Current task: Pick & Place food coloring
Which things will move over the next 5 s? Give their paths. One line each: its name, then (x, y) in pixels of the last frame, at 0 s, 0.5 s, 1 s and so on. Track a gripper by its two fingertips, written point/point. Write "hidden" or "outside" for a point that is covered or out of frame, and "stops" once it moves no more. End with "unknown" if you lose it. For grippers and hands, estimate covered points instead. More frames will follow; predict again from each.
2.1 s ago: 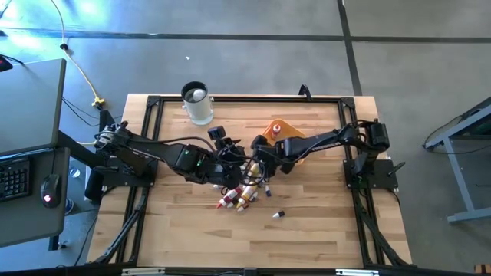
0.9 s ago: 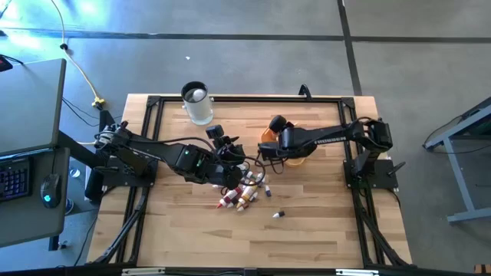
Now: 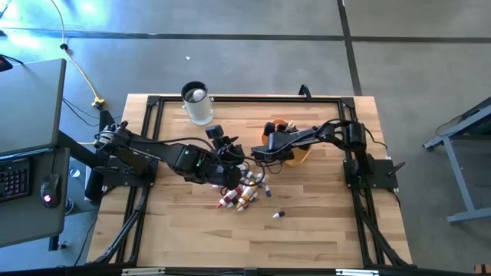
yellow food coloring bottle: (246, 195) (246, 195) (246, 195) (246, 195) hidden hidden hidden hidden (257, 153) (260, 149) (266, 142)
small white-capped dropper bottle: (243, 207) (243, 207) (243, 207) (243, 207) hidden hidden (250, 214) stops
robot's left gripper: (238, 136)/(241, 143) (238, 136)/(241, 143) (238, 138)/(241, 145) (219, 148)/(222, 155) (199, 161)/(202, 167) (196, 164)/(200, 170) (197, 165)/(200, 171) (197, 165)/(201, 171) (201, 163)/(205, 168) (205, 163)/(210, 168) (209, 162)/(213, 167)
robot's right gripper: (294, 125)/(289, 124) (295, 126)/(288, 123) (299, 133)/(292, 130) (285, 162)/(282, 155) (251, 203)/(245, 198) (243, 203)/(237, 199) (247, 198)/(242, 192) (249, 193)/(246, 189) (245, 174)/(243, 168) (259, 138)/(261, 132) (266, 130)/(270, 126)

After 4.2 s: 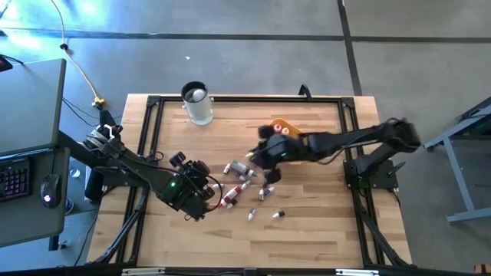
yellow food coloring bottle: (257, 153) (262, 146) (268, 140) (273, 133) (274, 139) stops
robot's left gripper: (203, 163)/(207, 169) (206, 162)/(211, 168) (209, 162)/(213, 167) (209, 162)/(213, 167) (209, 162)/(213, 167) (209, 163)/(214, 168) (229, 193)/(232, 199) (221, 208)/(224, 215) (218, 201)/(221, 206) (222, 198)/(226, 204) (223, 196)/(226, 202)
robot's right gripper: (251, 159)/(250, 153) (269, 129)/(273, 123) (267, 130)/(270, 125) (266, 131)/(270, 126) (265, 133)/(269, 127) (263, 155)/(264, 146) (265, 168)/(265, 160) (266, 175)/(266, 167) stops

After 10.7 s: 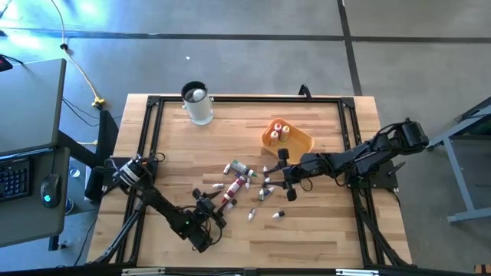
red food coloring bottle: (233, 189) (233, 189) (232, 189) (243, 187) (245, 172) hidden (269, 140) (277, 139) (284, 137) (278, 136) (274, 140)
robot's left gripper: (222, 191)/(229, 199) (223, 190)/(230, 198) (225, 193)/(229, 197) (237, 191)/(240, 196) (241, 170)/(243, 175) (251, 146)/(253, 151) (262, 140)/(263, 145) (272, 143)/(273, 149) (279, 127)/(280, 133) (272, 136)/(272, 141) (266, 139)/(266, 144)
robot's right gripper: (266, 183)/(264, 175) (266, 183)/(264, 175) (266, 183)/(264, 175) (266, 183)/(264, 175) (266, 183)/(265, 175) (289, 181)/(287, 173) (297, 178)/(295, 170) (297, 176)/(295, 168) (298, 178)/(296, 169) (301, 182)/(298, 174) (301, 182)/(298, 173)

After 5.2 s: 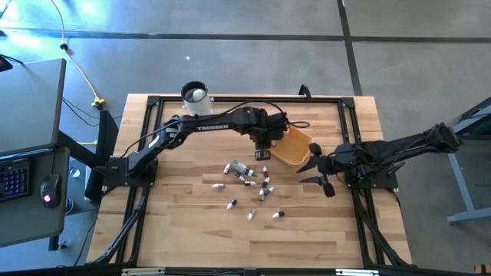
robot's left gripper: (266, 139)/(267, 144) (266, 136)/(266, 141) (266, 136)/(266, 141) (266, 137)/(266, 142) (266, 137)/(267, 142) (270, 135)/(270, 142) (270, 136)/(271, 144) (269, 141)/(269, 150) (248, 154)/(249, 164) (246, 169)/(246, 179) (219, 153)/(221, 162)
robot's right gripper: (299, 181)/(297, 173) (288, 182)/(286, 174) (280, 155)/(282, 149) (274, 147)/(275, 146) (272, 145)/(272, 145) (272, 145)/(272, 145) (273, 146)/(273, 146) (273, 149)/(273, 149) (277, 170)/(277, 170) (274, 172)/(273, 170) (265, 184)/(265, 176)

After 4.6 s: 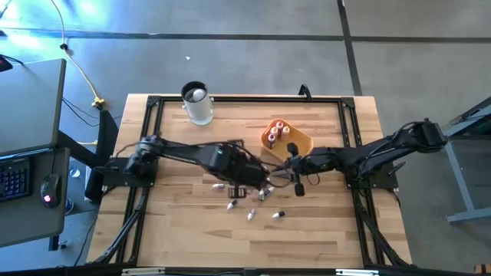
green food coloring bottle: hidden (242, 168) (242, 168) (242, 168) (242, 168) (256, 162) (272, 155) (287, 148) (294, 143) hidden hidden
robot's left gripper: (243, 163)/(243, 173) (225, 160)/(227, 169) stops
robot's right gripper: (273, 176)/(272, 172) (262, 184)/(261, 176) (249, 177)/(251, 169) (249, 175)/(251, 168) (250, 173)/(252, 168) (250, 179)/(251, 174) (282, 165)/(282, 159) (299, 151)/(298, 146) (303, 145)/(300, 140) (306, 139)/(303, 135) (307, 138)/(303, 134)

